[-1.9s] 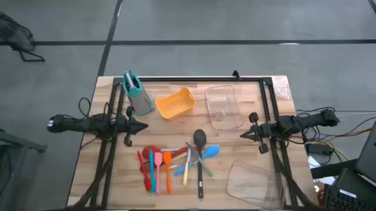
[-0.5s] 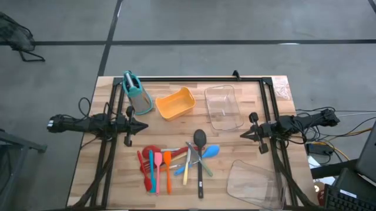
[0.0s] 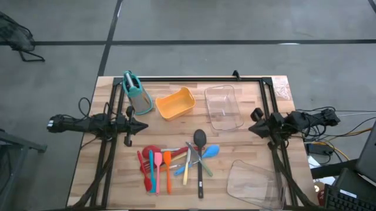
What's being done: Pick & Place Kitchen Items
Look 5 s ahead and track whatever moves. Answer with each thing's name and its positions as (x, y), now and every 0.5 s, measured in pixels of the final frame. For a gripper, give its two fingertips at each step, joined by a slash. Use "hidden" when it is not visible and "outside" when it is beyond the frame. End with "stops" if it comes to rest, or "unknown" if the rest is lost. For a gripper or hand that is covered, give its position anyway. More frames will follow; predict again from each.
robot's right gripper: (248, 129)/(248, 129) (233, 141)/(233, 141) (206, 161)/(206, 160) (205, 163)/(206, 159) (202, 169)/(204, 161) (203, 168)/(205, 159) (203, 169)/(205, 162) (204, 168)/(206, 163) (204, 167)/(205, 165) (209, 165)/(209, 163) (215, 162)/(216, 160)

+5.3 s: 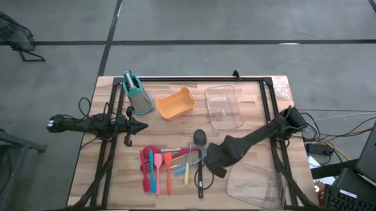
green-handled knife: (209, 156) (211, 151) (212, 139) (216, 119) (219, 113) (222, 107) (223, 104) (224, 107) (224, 110) stops
robot's right gripper: (222, 159)/(223, 157) (223, 157)/(224, 154) (222, 146)/(223, 144) (220, 124)/(222, 122) (227, 117)/(229, 115) (228, 117)/(230, 115) (228, 114)/(230, 112) (229, 114)/(231, 112) (228, 114)/(230, 112) (225, 114)/(228, 110) (208, 126)/(210, 121)

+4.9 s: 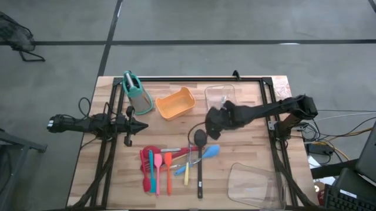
yellow-handled knife: (187, 166) (187, 166) (187, 166) (187, 166) (187, 166) (187, 166) (187, 166) (190, 166) (193, 166) (192, 166) (199, 166)
black serving spoon: (200, 159) (200, 159) (200, 159) (200, 159) (200, 159) (200, 159) (200, 159) (201, 161) (206, 165) (209, 166) (210, 166)
robot's right gripper: (213, 121)/(216, 116) (199, 141)/(200, 135) (201, 149)/(202, 145) (195, 165)/(194, 160) (187, 180)/(183, 171) (189, 179)/(184, 172) (188, 179)/(183, 173) (186, 178)/(183, 174) (185, 176)/(184, 175) (184, 172)/(183, 171) (189, 169)/(188, 167)

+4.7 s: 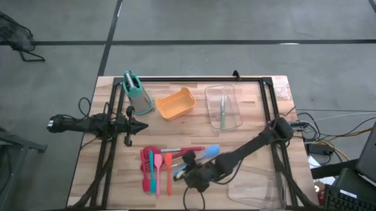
yellow-handled knife: (192, 166) (204, 166) hidden hidden hidden hidden (248, 181) (248, 182) hidden hidden hidden
robot's right gripper: (183, 172)/(183, 170) (195, 170)/(195, 168) (209, 179)/(209, 177) (229, 178)/(230, 177) (244, 181)/(245, 179) (249, 178)/(249, 177) (248, 178)/(248, 177) (248, 177)/(248, 177) (248, 178)/(248, 177) (240, 176)/(240, 176) (227, 174)/(227, 174)

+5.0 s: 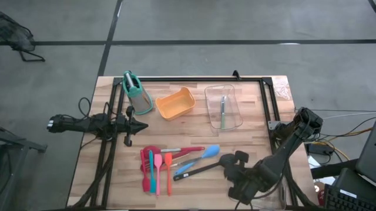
robot's left gripper: (149, 126)/(149, 127) (149, 126)/(149, 127) (149, 126)/(149, 127) (149, 126)/(149, 127) (149, 126)/(149, 127) (148, 125)/(148, 125) (142, 120)/(142, 121) (158, 132)/(157, 137) (164, 158)/(164, 166) (174, 167)/(174, 175) (176, 162)/(176, 170)
robot's right gripper: (227, 174)/(227, 174) (218, 173)/(218, 173) (223, 167)/(223, 167) (227, 148)/(227, 148) (229, 143)/(229, 143) (235, 135)/(235, 135) (245, 132)/(245, 131) (241, 135)/(241, 135) stops

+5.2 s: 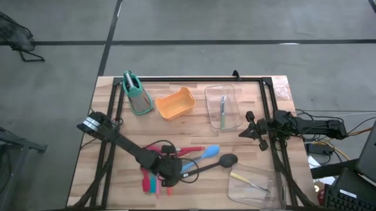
robot's left gripper: (176, 162)/(176, 170) (175, 160)/(174, 167) (175, 161)/(175, 169) (175, 162)/(175, 168) (175, 162)/(175, 168) (163, 172)/(166, 177) (166, 170)/(169, 175) (167, 170)/(171, 175) (167, 171)/(171, 175) (162, 169)/(166, 174) (174, 162)/(176, 167)

